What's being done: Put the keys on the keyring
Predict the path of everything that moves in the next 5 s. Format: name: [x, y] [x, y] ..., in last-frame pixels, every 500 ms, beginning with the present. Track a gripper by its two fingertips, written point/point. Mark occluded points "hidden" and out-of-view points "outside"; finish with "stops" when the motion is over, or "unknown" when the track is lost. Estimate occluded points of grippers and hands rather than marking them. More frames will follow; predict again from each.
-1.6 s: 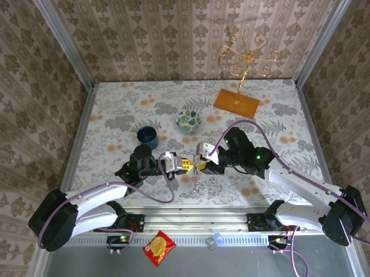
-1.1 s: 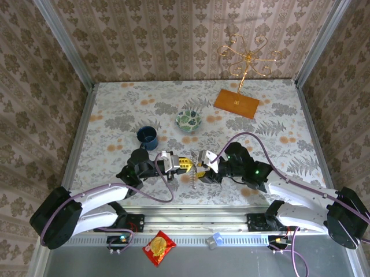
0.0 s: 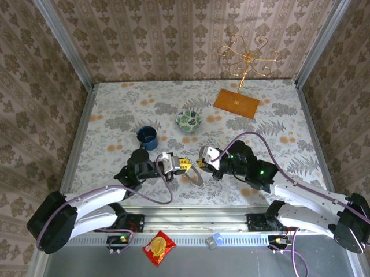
large metal keyring disc: [194, 174] [194, 171] [194, 168] [189, 165] [188, 164] [197, 167] stops
robot's left gripper: [191, 164]/[191, 164] [190, 160]/[191, 165] [163, 140]/[174, 151] [134, 136]/[149, 141] [135, 136]/[150, 140] [136, 135]/[151, 140] [140, 136]/[155, 141] [152, 143]/[164, 147] [170, 166]/[180, 170] [177, 173]/[186, 176] [178, 174]/[187, 177]
robot's right gripper: [199, 162]/[199, 162] [200, 159]/[200, 159] [197, 158]/[198, 158] [178, 158]/[178, 158] [205, 152]/[205, 152] [221, 162]/[222, 160] [216, 155]/[221, 147] [217, 165]/[225, 164] [212, 182]/[219, 182] [209, 183]/[216, 184] [208, 183]/[214, 184]

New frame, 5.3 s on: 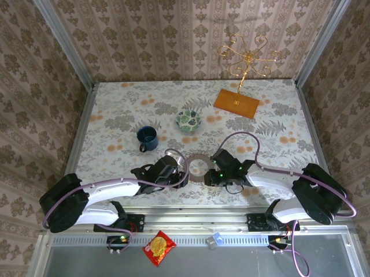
robot's left gripper: [178, 174]/[187, 177] [178, 174]/[186, 177] [178, 174]/[186, 177] [177, 174]/[185, 176] [166, 149]/[175, 152] [177, 144]/[182, 152] [189, 146]/[190, 151] [195, 152]/[195, 158] [196, 156]/[196, 158] [194, 159]/[194, 159] [192, 162]/[192, 162]
robot's right gripper: [206, 181]/[211, 181] [207, 181]/[209, 181] [206, 180]/[208, 180] [208, 178]/[208, 178] [207, 165]/[207, 165] [200, 161]/[200, 161] [198, 160]/[198, 159] [197, 156]/[197, 156] [196, 156]/[196, 156] [195, 157]/[198, 150] [203, 153]/[207, 146]

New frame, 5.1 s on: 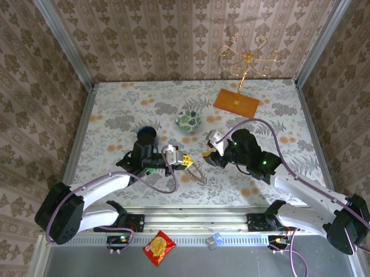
large metal keyring disc: [197, 173] [196, 173] [195, 173] [193, 170] [192, 170] [191, 169] [190, 168] [190, 168] [190, 168] [192, 168] [197, 170]
robot's left gripper: [192, 162]/[192, 162] [192, 164]/[192, 164] [192, 161]/[192, 161] [191, 159]/[191, 159] [190, 158]/[190, 159] [190, 158]/[190, 158] [189, 157]/[189, 157] [189, 156]/[189, 156] [190, 155]/[190, 155] [190, 156]/[190, 156] [190, 159]/[190, 159]
robot's right gripper: [203, 154]/[207, 146] [204, 165]/[206, 156] [199, 174]/[203, 165] [198, 174]/[202, 167] [199, 168]/[199, 168] [195, 169]/[198, 166] [196, 167]/[196, 166] [197, 166]/[197, 166] [197, 165]/[197, 165] [193, 169]/[198, 164] [206, 158]/[211, 149]

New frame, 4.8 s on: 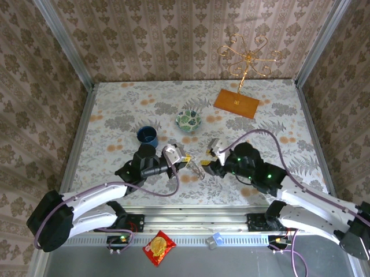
large metal keyring disc: [195, 168] [199, 174] [197, 176] [194, 183] [193, 186] [193, 186] [193, 186] [193, 186] [194, 172] [199, 163] [204, 171]
robot's left gripper: [190, 157]/[190, 158] [192, 162]/[192, 162] [192, 163]/[192, 163] [191, 161]/[191, 161] [172, 153]/[178, 157] [153, 166]/[162, 166] [144, 164]/[152, 163] [144, 164]/[152, 163] [144, 160]/[153, 159] [153, 150]/[162, 152] [158, 149]/[166, 151]
robot's right gripper: [201, 161]/[207, 153] [204, 158]/[207, 151] [197, 168]/[199, 158] [195, 169]/[198, 159] [202, 165]/[207, 160] [187, 184]/[192, 182] [188, 201]/[192, 198] [191, 201]/[191, 201] [197, 181]/[197, 181] [208, 169]/[208, 169] [214, 180]/[215, 180]

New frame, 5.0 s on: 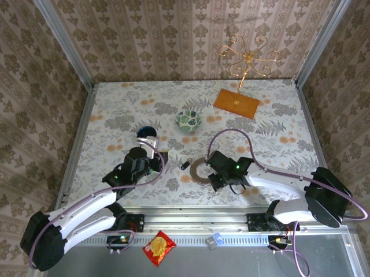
large metal keyring disc: [204, 171] [204, 173] [204, 173] [204, 173] [204, 173] [204, 173] [204, 173] [197, 168] [190, 164] [187, 171] [188, 171]
key with black tag: [184, 166] [184, 166] [184, 166] [184, 166] [184, 166] [184, 166] [184, 166] [183, 169] [182, 173] [183, 190] [183, 188]
robot's left gripper: [158, 149]/[166, 151] [158, 148]/[166, 151] [157, 148]/[166, 150] [157, 148]/[166, 150] [157, 148]/[166, 150] [157, 148]/[166, 150] [157, 147]/[166, 150] [160, 145]/[168, 149] [171, 142]/[175, 148] [184, 157]/[185, 162] [187, 159]/[188, 164]
robot's right gripper: [214, 180]/[215, 180] [214, 184]/[214, 184] [211, 182]/[214, 181] [209, 182]/[213, 179] [210, 185]/[214, 183] [212, 185]/[215, 184] [214, 185]/[214, 185] [204, 165]/[204, 164] [195, 154]/[195, 154] [191, 160]/[191, 160] [190, 161]/[190, 161]

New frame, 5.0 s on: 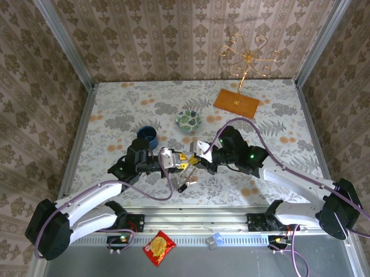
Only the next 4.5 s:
key with black tag: [183, 188] [183, 188] [190, 187] [194, 187] stops
robot's right gripper: [190, 161]/[190, 161] [190, 163]/[190, 162] [201, 159]/[204, 152] [197, 163]/[199, 155] [197, 171]/[198, 163] [196, 169]/[197, 160] [197, 172]/[197, 165] [198, 169]/[198, 162] [194, 164]/[195, 158] [193, 163]/[193, 163]

